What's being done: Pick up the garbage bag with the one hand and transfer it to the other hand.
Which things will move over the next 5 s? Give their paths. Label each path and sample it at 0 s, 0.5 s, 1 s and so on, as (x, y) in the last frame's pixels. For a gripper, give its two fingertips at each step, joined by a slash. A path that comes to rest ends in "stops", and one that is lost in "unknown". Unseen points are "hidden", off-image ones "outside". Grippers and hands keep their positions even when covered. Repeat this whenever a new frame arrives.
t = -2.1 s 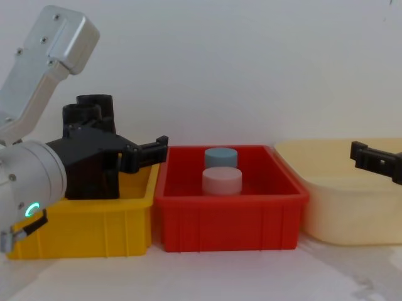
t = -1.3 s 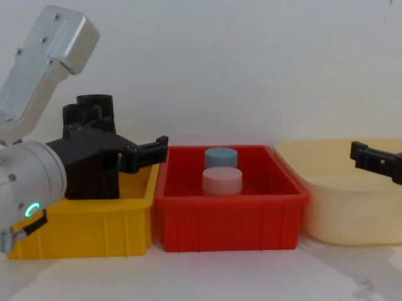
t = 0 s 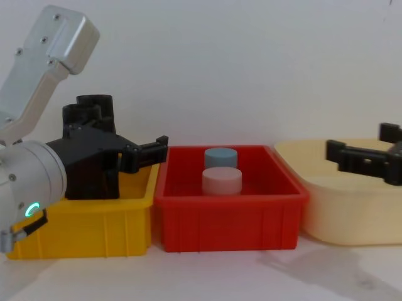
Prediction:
pink-lidded toothpick jar: (222, 200) (222, 200) (222, 200) (222, 200) (222, 200) (222, 200) (224, 198) (230, 186) (264, 121) (318, 84) (358, 116)
robot's right gripper: (331, 149)/(382, 129) (275, 164)/(320, 137) (237, 177)/(279, 148) (207, 180)/(247, 150) (195, 184)/(234, 157) (198, 185)/(235, 160) (201, 184)/(230, 166) (205, 176)/(230, 160) (239, 101)/(266, 88) (299, 54)/(328, 42) (339, 97)/(367, 83)

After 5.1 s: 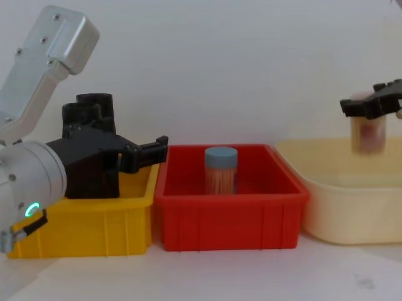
pink-lidded toothpick jar: (368, 124) (386, 164) (391, 180) stops
black garbage bag roll: (85, 167) (85, 167) (85, 167) (85, 167) (85, 167) (85, 167) (85, 167) (86, 167) (89, 167) (92, 167) (98, 159)
robot's left gripper: (114, 119)/(167, 139) (115, 119)/(167, 139) (114, 119)/(167, 139) (124, 116)/(176, 134) (118, 127)/(172, 142) (70, 138)/(129, 150) (27, 134)/(85, 142) (33, 130)/(84, 136) (70, 134)/(113, 139) (96, 140)/(127, 144) (106, 141)/(125, 144)
robot's right gripper: (342, 105)/(371, 89) (345, 122)/(386, 98) (347, 126)/(388, 103) stops

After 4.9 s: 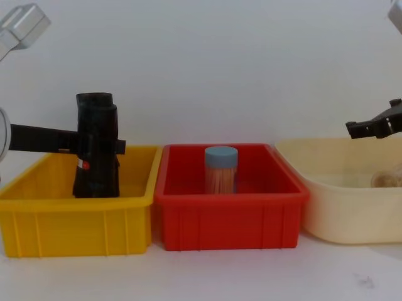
black garbage bag roll: (95, 167) (113, 125) (131, 83) (164, 83) (192, 83) (197, 82) (204, 74) (214, 71) (226, 73) (237, 76) (238, 76)
robot's left gripper: (105, 141)/(125, 144) (108, 115)/(124, 117) (137, 58)/(152, 58) (181, 55)/(195, 55) (199, 57)/(212, 56) (204, 57)/(217, 56) (206, 47)/(220, 46) (223, 45)/(236, 43) (238, 49)/(250, 47) (243, 51)/(255, 48) (244, 51)/(257, 49)
robot's right gripper: (348, 128)/(389, 104) (348, 128)/(389, 104) (348, 128)/(389, 104) (348, 128)/(389, 104) (341, 123)/(381, 100) (318, 114)/(358, 95) (297, 129)/(337, 114) (286, 124)/(327, 111) (275, 102)/(315, 92) (256, 89)/(293, 80) (240, 100)/(276, 88)

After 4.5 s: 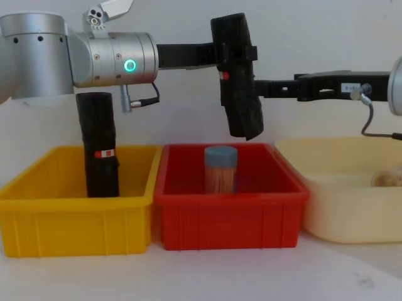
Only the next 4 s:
black garbage bag roll: (237, 76) (238, 76) (239, 77) (239, 77) (239, 77) (252, 76) (273, 76) (326, 95) (359, 156)
robot's left gripper: (243, 51)/(255, 48) (244, 51)/(257, 49) (244, 51)/(257, 49) (245, 51)/(257, 49) (245, 51)/(257, 49) (241, 52)/(263, 48) (235, 53)/(269, 46) stops
robot's right gripper: (256, 89)/(293, 80) (240, 100)/(276, 88) (225, 111)/(262, 98) (213, 111)/(250, 98) (211, 109)/(240, 99) (215, 107)/(237, 99) (246, 104)/(268, 97) (307, 111)/(330, 102) (356, 133)/(392, 116)

